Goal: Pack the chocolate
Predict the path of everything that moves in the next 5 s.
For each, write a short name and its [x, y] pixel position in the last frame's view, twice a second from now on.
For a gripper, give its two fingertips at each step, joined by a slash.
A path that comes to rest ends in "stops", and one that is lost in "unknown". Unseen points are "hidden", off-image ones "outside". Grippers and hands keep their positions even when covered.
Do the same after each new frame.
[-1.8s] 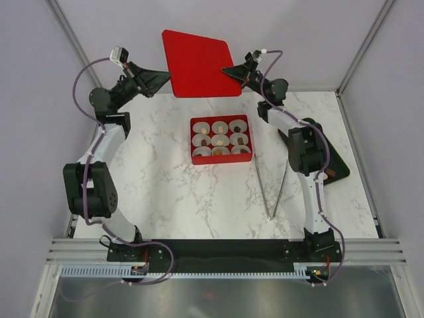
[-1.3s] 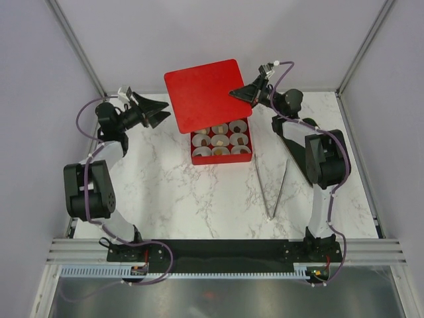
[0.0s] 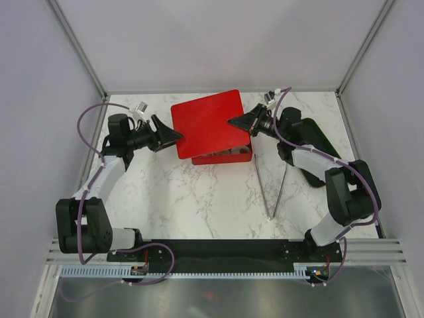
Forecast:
red lid: [210, 125] [215, 124] [221, 125] [222, 126] [222, 128] [219, 129] [216, 129] stops
robot's left gripper: [175, 141]/[182, 136] [189, 134]/[189, 134] [194, 131]/[195, 130] [195, 132]/[196, 131] [195, 133]/[196, 132] [190, 131]/[191, 130] [190, 133]/[191, 132] [188, 134]/[189, 133] [188, 136]/[188, 134] [187, 137]/[188, 135] [192, 136]/[193, 135]
robot's right gripper: [228, 122]/[229, 123] [234, 124]/[235, 126] [239, 125]/[243, 129] [240, 127]/[244, 131] [240, 129]/[245, 132] [248, 127]/[252, 130] [246, 127]/[251, 130] [239, 131]/[245, 133] [237, 132]/[244, 133] [239, 133]/[243, 134] [241, 130]/[245, 131]

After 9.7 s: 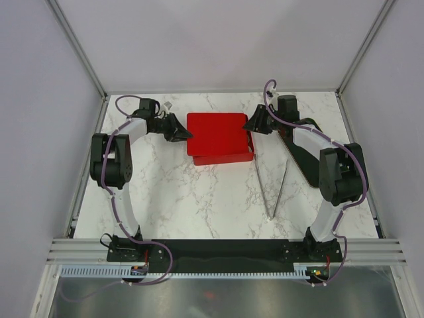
robot's right gripper: [244, 127]/[249, 128] [242, 130]/[250, 131] [238, 131]/[246, 134] [240, 130]/[244, 133] [241, 129]/[243, 132] [242, 130]/[244, 132] [247, 136]/[249, 137] stops

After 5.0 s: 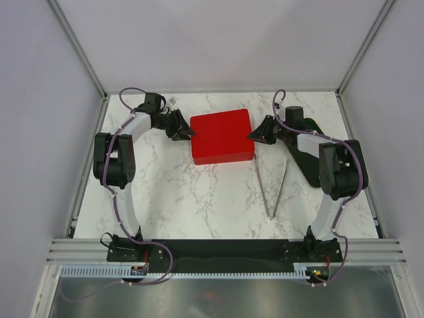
red lid: [221, 133] [225, 134] [228, 134] [229, 135] [229, 135] [230, 135] [229, 135] [226, 134] stops
robot's left gripper: [191, 138]/[195, 135] [192, 139]/[196, 135] [193, 139]/[197, 136] [193, 139]/[197, 136] [195, 139]/[198, 135] [199, 139]/[201, 137] [201, 137]/[202, 136] [196, 135]/[197, 134] [192, 132]/[196, 130] [188, 138]/[194, 134] [190, 137]/[194, 134]
robot's right gripper: [249, 137]/[251, 139] [252, 135]/[256, 137] [253, 133]/[259, 136] [255, 132]/[261, 135] [258, 128]/[266, 131] [256, 132]/[264, 134] [256, 133]/[261, 134] [252, 133]/[256, 134] [247, 136]/[254, 139] stops

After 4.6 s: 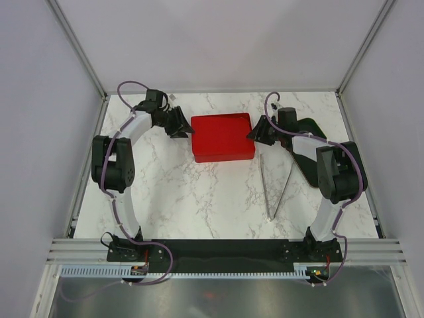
robot's left gripper: [188, 136]/[194, 132] [191, 137]/[193, 136] [192, 138]/[193, 137] [192, 136]/[193, 136] [193, 135]/[193, 135] [194, 134]/[195, 133] [196, 134]/[197, 133] [196, 134]/[199, 132] [192, 132]/[200, 127] [194, 134]/[198, 131] [194, 130]/[196, 128]
robot's right gripper: [247, 137]/[254, 139] [247, 136]/[255, 138] [247, 132]/[253, 134] [249, 132]/[253, 133] [249, 132]/[254, 133] [251, 131]/[255, 133] [251, 131]/[257, 133] [251, 130]/[255, 131] [250, 128]/[253, 129] stops

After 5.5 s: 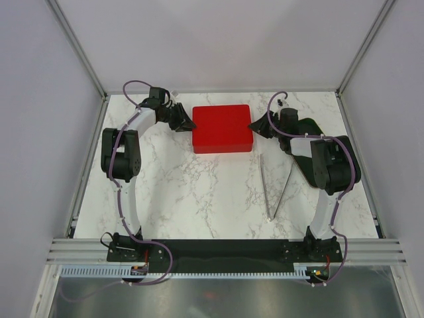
robot's left gripper: [193, 130]/[197, 127] [192, 130]/[196, 127] [183, 124]/[188, 120] [188, 133]/[193, 129] [190, 134]/[195, 130] [191, 114]/[195, 110] [195, 131]/[200, 128] [193, 131]/[198, 127] [199, 148]/[201, 147] [207, 160]/[207, 160] [198, 150]/[198, 150]
robot's right gripper: [249, 127]/[251, 128] [248, 131]/[252, 133] [242, 137]/[247, 140] [259, 122]/[261, 124] [233, 118]/[233, 118] [233, 117]/[233, 117] [234, 114]/[234, 114] [234, 114]/[238, 115] [235, 104]/[243, 103] [230, 113]/[237, 112] [237, 125]/[242, 125]

